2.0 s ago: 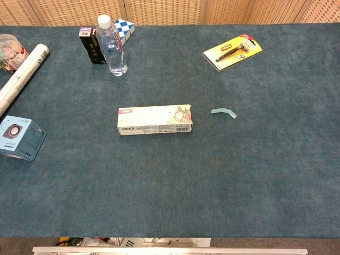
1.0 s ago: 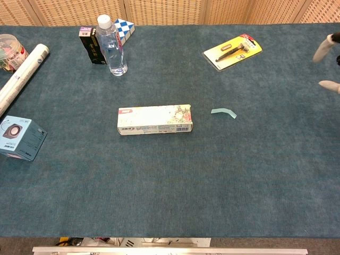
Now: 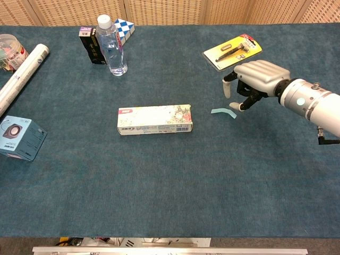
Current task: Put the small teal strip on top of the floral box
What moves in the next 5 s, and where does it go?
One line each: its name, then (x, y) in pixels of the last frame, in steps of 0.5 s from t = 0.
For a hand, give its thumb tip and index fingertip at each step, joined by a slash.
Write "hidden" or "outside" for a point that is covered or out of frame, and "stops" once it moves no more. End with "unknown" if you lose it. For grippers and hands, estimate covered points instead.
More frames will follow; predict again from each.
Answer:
small teal strip: (225, 112) (225, 112) (225, 112) (225, 112) (218, 111) (197, 107) (171, 101) (164, 98) (156, 104) (152, 110) (153, 113)
five-fingered robot hand: (230, 105)/(228, 97) (222, 110)/(220, 104) (217, 112)/(218, 107) (217, 112)/(218, 108) (209, 110)/(211, 107) (187, 104)/(190, 101) (162, 97)/(166, 93) (155, 94)/(158, 90) (147, 99)/(150, 97) (143, 105)/(145, 101) (146, 106)/(142, 95)

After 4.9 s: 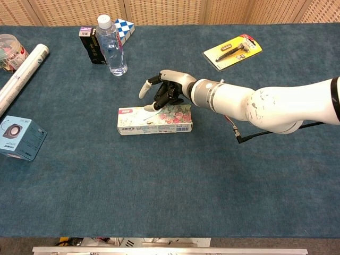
five-fingered robot hand: (144, 108)/(141, 97) (151, 98)/(146, 84) (164, 77)/(159, 74) (170, 70)/(169, 84) (165, 83)/(166, 99) (161, 89)/(163, 104) (159, 94)/(162, 109) (160, 97)/(162, 111) (159, 98)/(162, 112) (160, 95)/(163, 109) (162, 93)/(164, 107)

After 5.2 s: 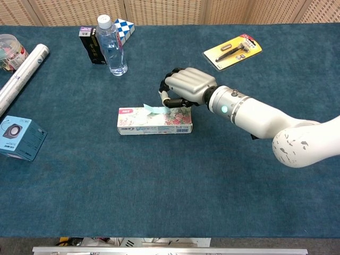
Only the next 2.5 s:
five-fingered robot hand: (164, 92)/(166, 107) (162, 95)/(164, 110) (163, 96)/(165, 110) (166, 91)/(168, 105) (207, 72)/(210, 75) (261, 59)/(267, 43)

